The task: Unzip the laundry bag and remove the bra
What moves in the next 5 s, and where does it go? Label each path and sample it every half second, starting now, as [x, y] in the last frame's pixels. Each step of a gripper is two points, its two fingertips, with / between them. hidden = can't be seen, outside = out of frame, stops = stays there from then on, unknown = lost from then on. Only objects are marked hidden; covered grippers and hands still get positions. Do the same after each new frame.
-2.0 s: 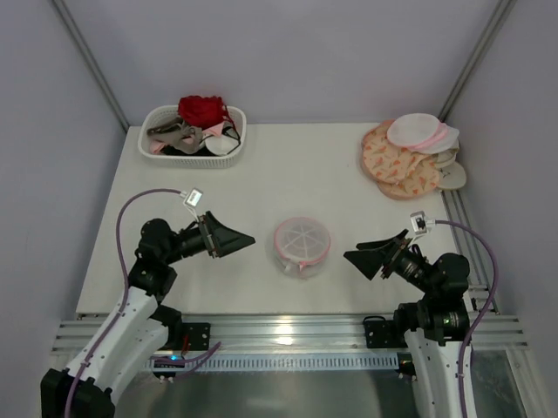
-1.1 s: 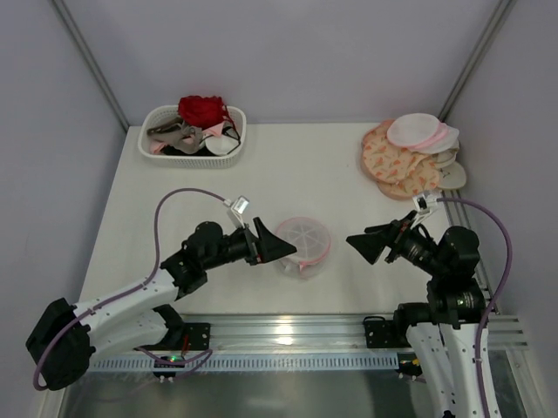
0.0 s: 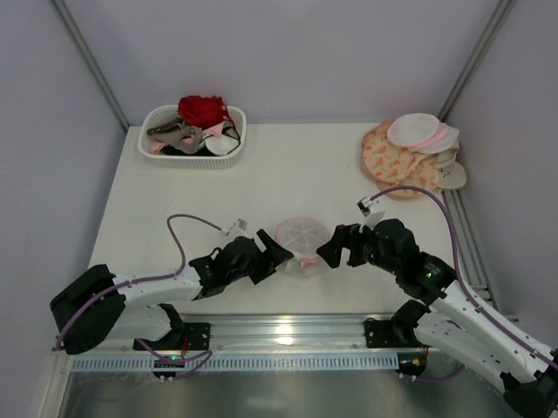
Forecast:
white mesh laundry bag with pink trim: [301, 247] [301, 247] [303, 246] [296, 246] [300, 249] [310, 249] [314, 251] stops
robot's left gripper: [276, 268]/[292, 254] [284, 258]/[296, 246] [295, 249]/[295, 249] [292, 242]/[293, 242] [292, 248]/[292, 247] [303, 242]/[303, 241] [306, 247]/[306, 247] stops
robot's right gripper: [318, 250]/[343, 243] [323, 251]/[349, 246] [320, 259]/[345, 253] [320, 255]/[354, 251] [312, 254]/[338, 248] [299, 277]/[318, 268] [303, 267]/[321, 260] [308, 265]/[316, 262] [314, 262]/[315, 262] [311, 269]/[327, 264] [308, 269]/[315, 266]

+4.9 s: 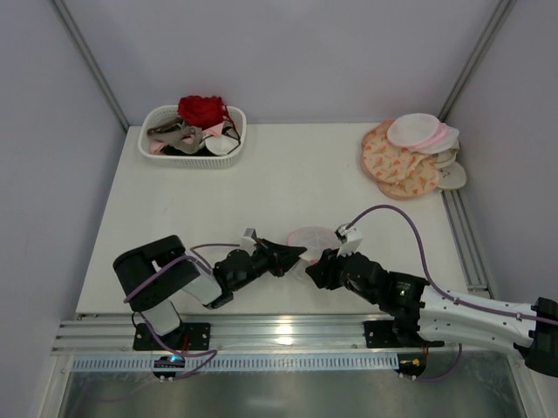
white mesh laundry bag with pink trim: [314, 254] [316, 258] [306, 262] [307, 256] [318, 230] [322, 240] [316, 242] [308, 245] [291, 245] [287, 242] [302, 230]
robot's left gripper: [306, 249]/[306, 249] [307, 249]/[307, 248] [290, 253]/[290, 253] [288, 245]/[288, 245] [298, 212]/[298, 211] [273, 247]/[289, 234] [284, 253]/[299, 237] [309, 244]/[310, 244] [290, 241]/[291, 240] [275, 227]/[275, 227] [293, 208]/[294, 207]
robot's right gripper: [307, 269]/[317, 266] [316, 263]/[317, 263] [332, 262]/[333, 262] [345, 259]/[345, 259] [347, 252]/[348, 252] [331, 258]/[331, 258] [310, 265]/[310, 265] [304, 271]/[305, 271] [307, 271]/[307, 271] [315, 269]/[315, 269] [333, 258]/[334, 257]

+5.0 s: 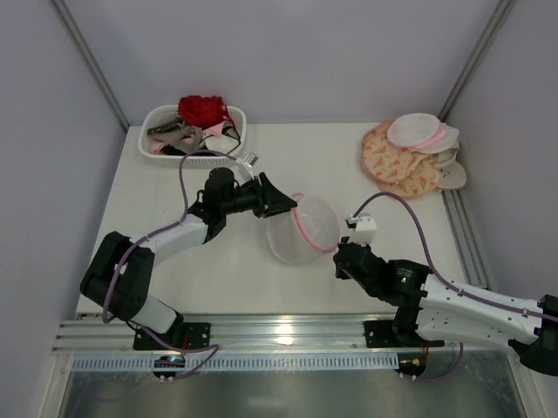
white mesh laundry bag with pink trim: [303, 229] [308, 239] [313, 241] [311, 245] [310, 249] [292, 237] [293, 233] [298, 233] [299, 242] [297, 246] [292, 243]
robot's left gripper: [292, 208]/[296, 204] [269, 223]/[284, 214] [275, 246]/[297, 237] [296, 248]/[318, 243] [308, 245]/[308, 245] [286, 223]/[287, 223] [285, 223]/[285, 223] [267, 223]/[286, 215] [282, 252]/[302, 242] [295, 244]/[295, 244] [285, 236]/[285, 235]
robot's right gripper: [335, 257]/[336, 257] [323, 262]/[324, 262] [302, 265]/[302, 265] [299, 265]/[299, 265] [301, 266]/[301, 265] [303, 267]/[303, 267] [325, 259]/[326, 259] [324, 251]/[324, 251] [298, 261]/[298, 261] [297, 264]/[297, 264] [304, 266]/[305, 266]

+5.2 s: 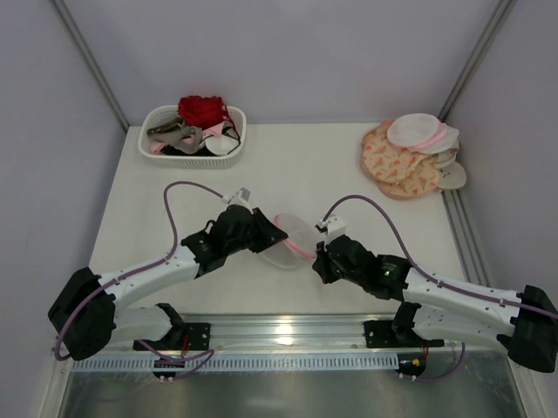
white mesh laundry bag with pink trim: [289, 241] [289, 246] [290, 245] [295, 243] [297, 242] [296, 241] [299, 243] [308, 247] [312, 249] [315, 247] [313, 240]
robot's left gripper: [283, 236]/[286, 234] [266, 239]/[285, 227] [256, 248]/[275, 242] [268, 252]/[268, 252] [271, 244]/[271, 244] [272, 240]/[272, 240] [266, 248]/[266, 248] [262, 258]/[262, 257] stops
robot's right gripper: [314, 266]/[314, 266] [317, 269]/[340, 261] [312, 258]/[337, 249] [299, 248]/[324, 239] [280, 247]/[305, 239] [283, 238]/[309, 233] [340, 238]/[369, 242] [323, 236]/[353, 234] [286, 246]/[309, 238] [279, 250]/[301, 241] [286, 244]/[287, 243]

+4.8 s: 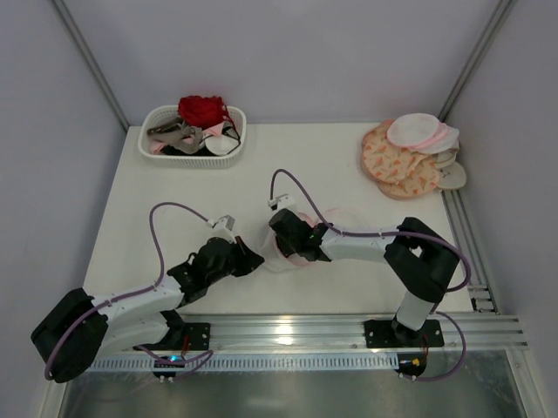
white mesh laundry bag with pink trim: [314, 239] [312, 242] [308, 257] [319, 275] stops
red bra: [287, 246] [296, 251] [298, 272] [289, 262] [276, 212] [269, 230] [264, 248] [264, 238] [243, 172] [213, 89] [196, 57]
robot's left gripper: [263, 258]/[263, 258] [263, 258]/[263, 258] [262, 258]/[262, 258] [262, 256]/[262, 256] [244, 234]/[263, 233] [253, 237]/[264, 254] [262, 237]/[268, 258] [267, 238]/[267, 238] [238, 159]/[239, 159] [209, 73]/[210, 73] [194, 41]/[195, 40]
robot's right gripper: [286, 242]/[287, 242] [295, 246]/[296, 245] [306, 273]/[307, 272] [303, 267]/[303, 266] [287, 207]/[288, 206] [279, 233]/[279, 231] [271, 257]/[271, 256] [271, 262]/[276, 244] [314, 242]/[332, 219] [316, 260]/[335, 240] [312, 264]/[333, 246]

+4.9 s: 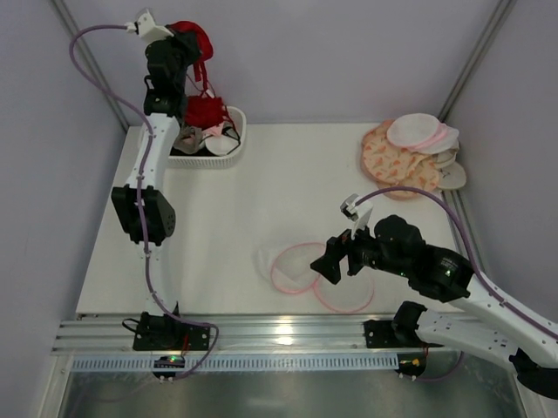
white mesh laundry bag with pink trim: [317, 276] [317, 276] [317, 276] [317, 276] [313, 274] [309, 257] [298, 252] [278, 260] [295, 237] [311, 219] [321, 213]
red bra: [192, 45] [219, 110] [220, 120] stops
robot's left gripper: [195, 35]/[195, 34] [208, 104]/[221, 90] [202, 100]/[219, 81] [230, 150]/[247, 139] [223, 176]/[239, 170] [223, 186]/[240, 180] [213, 198]/[230, 193] [197, 209]/[216, 203] [189, 211]/[209, 205] stops
robot's right gripper: [312, 264]/[333, 246] [308, 263]/[331, 245] [339, 243]/[372, 245] [363, 279]/[391, 294] [360, 291]/[363, 293] [370, 255]/[370, 255] [351, 211]/[352, 211] [294, 231]/[294, 231] [304, 222]/[304, 222] [361, 196]/[361, 196] [318, 210]/[323, 206]

